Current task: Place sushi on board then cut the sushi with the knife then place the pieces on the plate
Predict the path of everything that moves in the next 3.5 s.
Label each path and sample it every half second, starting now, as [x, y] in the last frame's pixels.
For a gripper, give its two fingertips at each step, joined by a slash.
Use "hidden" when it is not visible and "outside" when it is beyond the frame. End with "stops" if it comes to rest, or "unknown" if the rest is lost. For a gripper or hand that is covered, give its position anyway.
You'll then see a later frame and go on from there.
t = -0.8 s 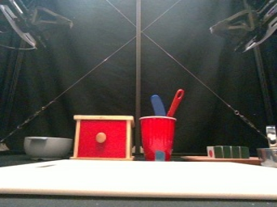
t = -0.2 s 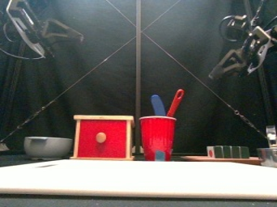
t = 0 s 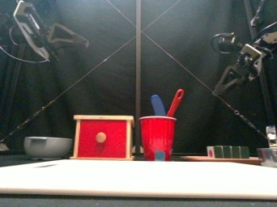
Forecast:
green toy sushi roll: [228, 152] [228, 152] [228, 152] [228, 152] [228, 152] [226, 139] [225, 118] [218, 116]
robot's left gripper: [87, 44]/[87, 44] [96, 56]/[96, 56] [96, 57]/[96, 57] [96, 57]/[96, 57] [96, 57]/[96, 57] [96, 57]/[96, 57] [95, 59]/[95, 59] [93, 62]/[93, 62]
robot's right gripper: [214, 90]/[214, 91] [224, 119]/[220, 119] [224, 133]/[219, 130] [227, 145]/[220, 144] [228, 157]/[221, 155] [222, 139]/[220, 142] [217, 113]/[222, 124] [208, 107]/[220, 122]

